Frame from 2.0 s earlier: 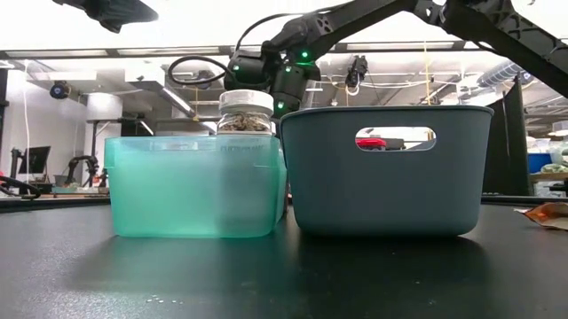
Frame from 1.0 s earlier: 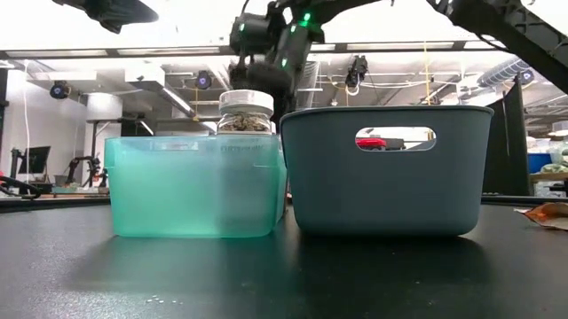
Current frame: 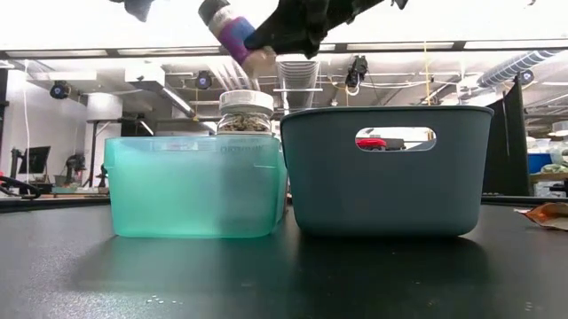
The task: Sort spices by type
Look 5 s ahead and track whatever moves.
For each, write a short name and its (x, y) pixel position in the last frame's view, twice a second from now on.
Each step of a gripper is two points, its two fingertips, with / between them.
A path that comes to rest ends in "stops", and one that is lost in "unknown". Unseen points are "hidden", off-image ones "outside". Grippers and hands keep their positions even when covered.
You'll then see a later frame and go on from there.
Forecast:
left gripper: (170, 0)/(160, 0) (222, 9)/(209, 8) (238, 7)/(224, 9) (238, 6)/(227, 9) (238, 5)/(228, 10) (245, 31)/(235, 35) (258, 94)/(248, 96) (250, 110)/(240, 112) (241, 127)/(232, 128) (237, 137)/(229, 138) (235, 142)/(227, 143)
right gripper: (244, 43)/(251, 48) (243, 44)/(250, 49) (242, 43)/(249, 48) (242, 42)/(249, 46) (245, 50)/(256, 57) (265, 64)/(281, 77) (303, 69)/(316, 84) (301, 70)/(315, 86) (299, 72)/(314, 88) stops

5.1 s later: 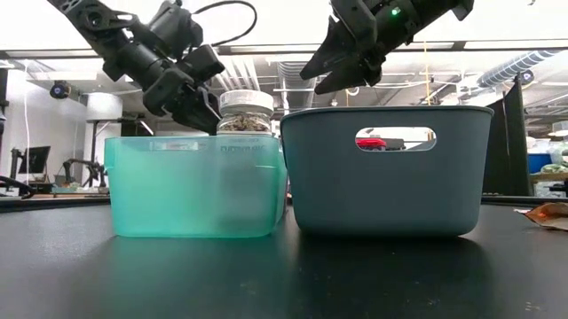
left gripper: (235, 143)/(227, 144) (230, 148)/(222, 149) (224, 154)/(216, 155) (228, 154)/(213, 156) (231, 142)/(215, 143) (234, 130)/(217, 129) (232, 96)/(215, 97) (208, 28)/(193, 30) (200, 1)/(187, 3) (206, 5)/(195, 7) (206, 5)/(195, 7)
right gripper: (300, 75)/(315, 92) (301, 76)/(315, 93) (299, 75)/(314, 92) (299, 74)/(314, 91) (300, 75)/(315, 92) (302, 76)/(316, 92) (334, 86)/(340, 85) (481, 121)/(486, 110) (564, 169)/(566, 164) outside outside

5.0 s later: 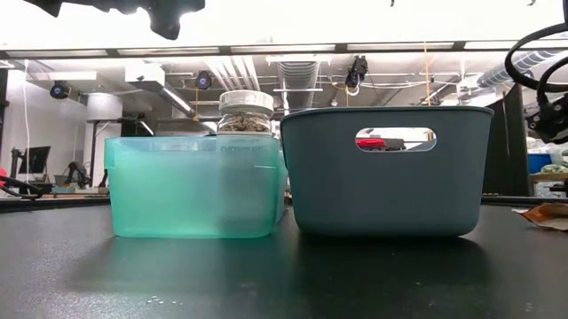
orange taco seasoning packet: (552, 215) (544, 214) (557, 176) (537, 111) (546, 173) (551, 211) (551, 211) (551, 210) (543, 186) (477, 77) (345, 2)
left gripper: (206, 5)/(195, 7) (206, 6)/(195, 8) (213, 6)/(203, 8) (242, 13)/(234, 17) (252, 9)/(244, 13) (258, 7)/(250, 11) (256, 8)/(249, 12) (256, 9)/(249, 13) (256, 8)/(248, 11) (254, 0)/(245, 0) (261, 0)/(250, 0)
right gripper: outside outside outside (548, 66)/(564, 64) (551, 79)/(566, 73) (559, 117)/(566, 110) (566, 176)/(566, 173) (566, 206)/(566, 204) (562, 181)/(563, 180) (536, 82)/(544, 80) outside

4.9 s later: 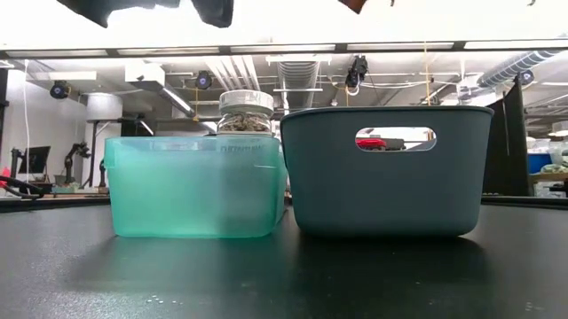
orange taco seasoning packet: (353, 1) (314, 3) (302, 4) (291, 12) (278, 23) (273, 20) (274, 18) (275, 19) (276, 19) (279, 20) (301, 21)
left gripper: (261, 0)/(250, 0) (281, 0)/(268, 0) (300, 0)/(289, 0) (289, 10)/(281, 11) (272, 22)/(265, 24) (264, 17)/(259, 19) (259, 15)/(254, 17) (257, 18)/(252, 21) (259, 18)/(253, 21) (261, 18)/(255, 21) (256, 29)/(254, 37)
right gripper: outside (324, 0)/(330, 0) (320, 0)/(327, 0) outside outside outside outside outside (299, 4)/(306, 12) (295, 1)/(301, 6) (310, 0)/(315, 2)

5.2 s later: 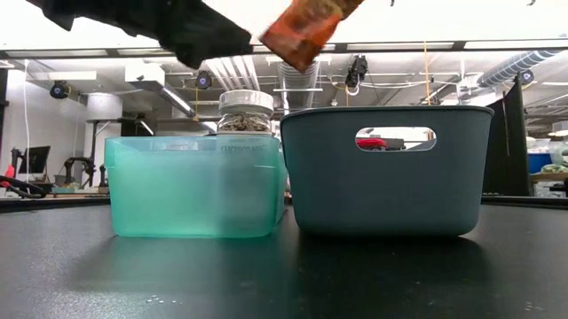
orange taco seasoning packet: (313, 21) (332, 77) (338, 124) (336, 140) (337, 155) (335, 155) (338, 157) (340, 162) (341, 164) stops
left gripper: (252, 36)/(252, 49) (231, 31)/(233, 47) outside outside outside outside outside outside outside outside outside
right gripper: (321, 0)/(327, 2) (331, 61)/(337, 61) (337, 107)/(341, 105) (335, 120)/(339, 118) (335, 136)/(340, 134) (333, 136)/(337, 134) (337, 139)/(341, 137) (339, 145)/(343, 143) (341, 147)/(346, 145) (340, 150)/(344, 148) (338, 153)/(342, 151)

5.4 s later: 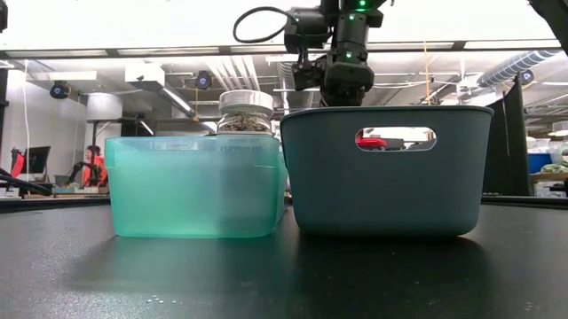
right gripper: (336, 155)/(341, 153) (338, 158)/(342, 156) (336, 159)/(343, 157) (335, 157)/(345, 153) (338, 126)/(345, 121) (347, 61)/(347, 47) (365, 31)/(366, 24) (385, 16)/(383, 11) (386, 19)/(383, 14) (383, 27)/(379, 21) (381, 33)/(376, 27)

